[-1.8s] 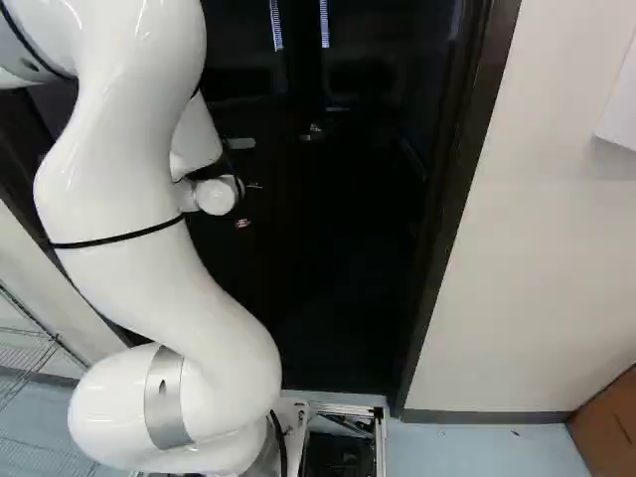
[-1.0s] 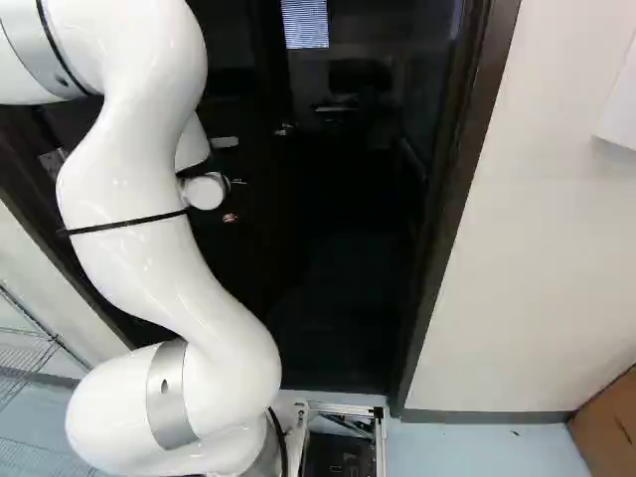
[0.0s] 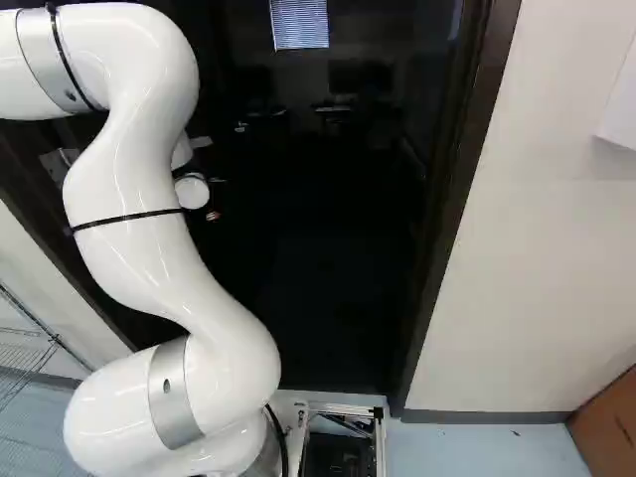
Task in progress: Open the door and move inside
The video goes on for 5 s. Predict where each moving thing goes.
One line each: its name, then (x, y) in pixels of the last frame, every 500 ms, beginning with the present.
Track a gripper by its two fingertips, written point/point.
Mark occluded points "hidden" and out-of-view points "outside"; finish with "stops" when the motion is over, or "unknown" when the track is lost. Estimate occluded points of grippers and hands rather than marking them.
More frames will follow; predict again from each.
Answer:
dark brown door: (166, 146) (160, 145) (155, 144) (148, 144) (140, 143) (137, 143) (133, 143) (130, 143) (127, 143) stops
black robot gripper: (200, 160)/(223, 160) (196, 160)/(218, 160) (191, 160)/(214, 160) (183, 160)/(205, 160) (179, 159)/(201, 159) (186, 159)/(209, 159) (194, 159)/(217, 159) (206, 159)/(230, 159) (218, 161)/(243, 161) (228, 165)/(255, 165) (235, 169)/(262, 169)

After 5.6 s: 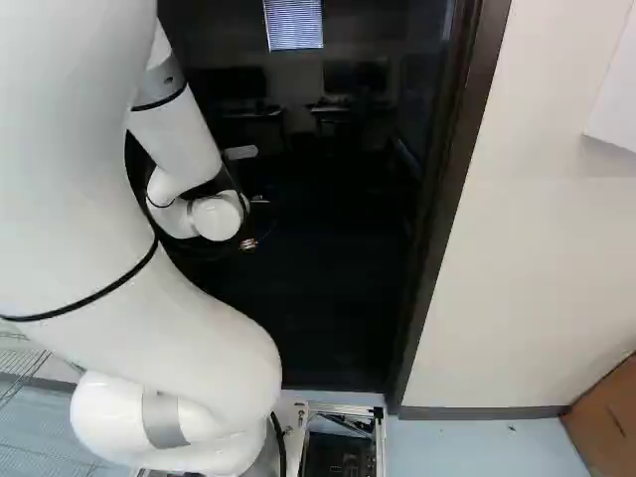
dark brown door: (121, 143) (121, 143) (120, 143) (119, 143) (120, 145) (117, 147) (110, 154) (101, 164) (93, 175) (82, 193) (75, 214)
black robot gripper: (240, 177)/(270, 177) (243, 181)/(274, 181) (245, 184)/(277, 184) stops

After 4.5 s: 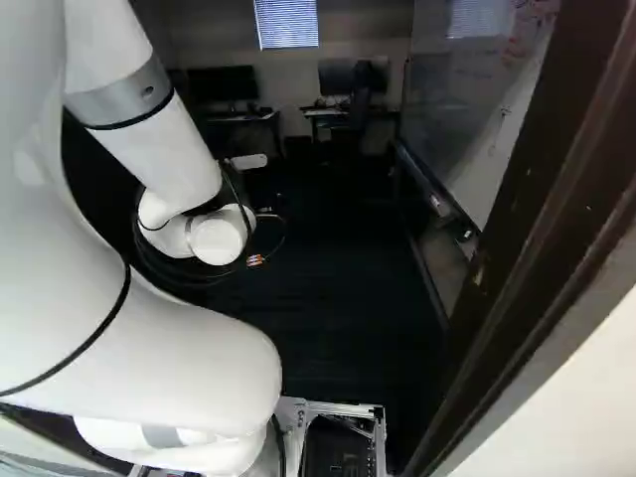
dark brown door: (82, 193) (75, 214) (68, 231) (60, 242) (53, 255) (46, 272) (38, 296) (31, 329) (25, 362) (19, 390) (12, 412)

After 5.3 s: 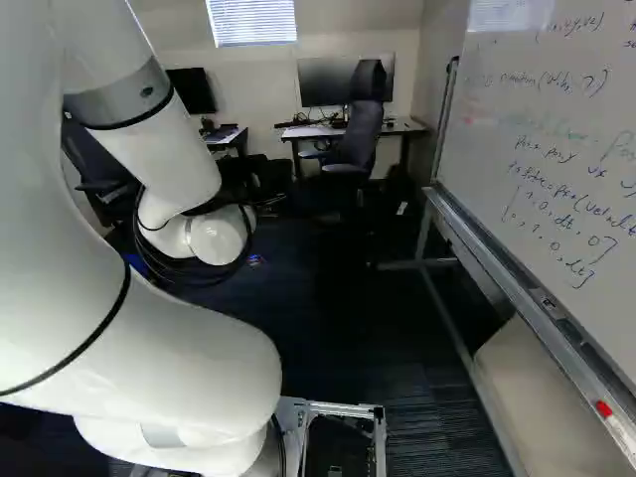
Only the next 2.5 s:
black robot gripper: (247, 188)/(280, 188) (247, 188)/(280, 188) (247, 188)/(280, 188) (257, 193)/(291, 193) (269, 204)/(305, 204) (277, 212)/(315, 212)

